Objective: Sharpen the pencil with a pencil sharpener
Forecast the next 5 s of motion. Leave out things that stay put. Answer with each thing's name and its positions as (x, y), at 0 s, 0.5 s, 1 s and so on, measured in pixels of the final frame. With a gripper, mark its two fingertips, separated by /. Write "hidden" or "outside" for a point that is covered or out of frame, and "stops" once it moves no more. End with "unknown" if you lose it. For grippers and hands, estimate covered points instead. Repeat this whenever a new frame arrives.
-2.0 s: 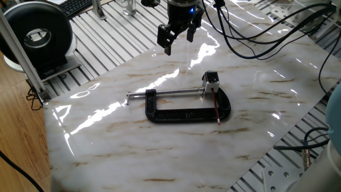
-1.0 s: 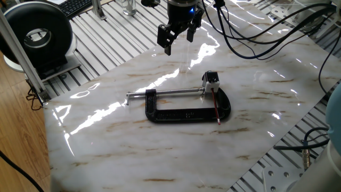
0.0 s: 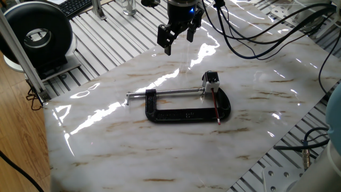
gripper: (170, 53)/(190, 42) (178, 51)/(178, 51) (175, 51)/(175, 51) (177, 51)/(177, 51) (180, 52)/(180, 52) (182, 52)/(182, 52) (183, 51)/(183, 51) (188, 50)/(189, 50) (190, 48)/(192, 46) (186, 53)/(191, 48) (187, 62)/(192, 58)

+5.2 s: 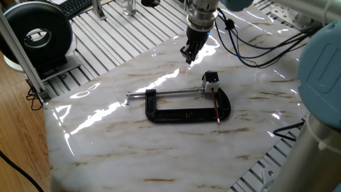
gripper: (188, 63)/(192, 60) (192, 63)/(197, 61) (192, 65)/(197, 63) (193, 68)/(198, 66) (195, 67)/(196, 66) (190, 67)/(195, 64) (194, 67)/(199, 65) (200, 67)/(201, 67) (203, 66)/(203, 66) (202, 63)/(202, 63) (197, 66)/(201, 66)

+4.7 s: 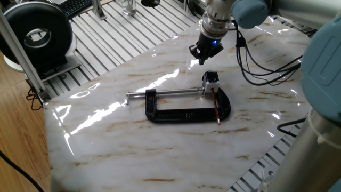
gripper: (201, 63)/(201, 63) (196, 66)/(200, 66) (196, 68)/(203, 68) (201, 71)/(207, 70) (206, 77)/(212, 76) (204, 75)/(211, 73) (201, 72)/(207, 70) (199, 71)/(204, 70) (200, 73)/(203, 72) (200, 72)/(204, 71) (197, 73)/(204, 70)

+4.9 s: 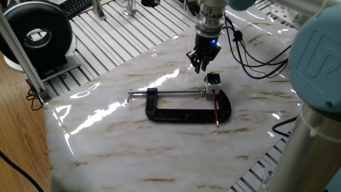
gripper: (197, 72)/(204, 70) (196, 74)/(203, 71) (197, 74)/(203, 71) (199, 75)/(205, 74) (202, 77)/(208, 75) (204, 77)/(211, 76) (203, 76)/(209, 75) (201, 75)/(209, 74) (204, 75)/(210, 74) (202, 73)/(209, 72) (201, 72)/(208, 72)

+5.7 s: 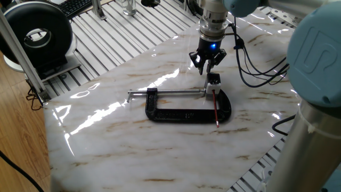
gripper: (201, 74)/(209, 73) (202, 75)/(210, 74) (204, 77)/(211, 76) (206, 78)/(212, 78) (210, 79)/(210, 79) (212, 79)/(213, 79) (217, 78)/(217, 78) (219, 77)/(220, 77) (219, 75)/(220, 75) (219, 72)/(219, 72) (220, 70)/(220, 70)

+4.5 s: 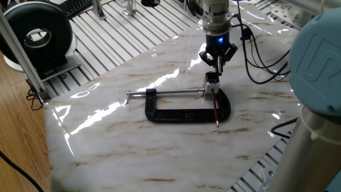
gripper: (219, 72)/(219, 72) (220, 70)/(221, 70) (216, 69)/(217, 69) (217, 67)/(217, 67) (215, 67)/(215, 67) (216, 66)/(216, 66) (214, 66)/(214, 66) (212, 66)/(213, 66) (210, 67)/(210, 67) (206, 67)/(207, 67) (207, 66)/(207, 66)

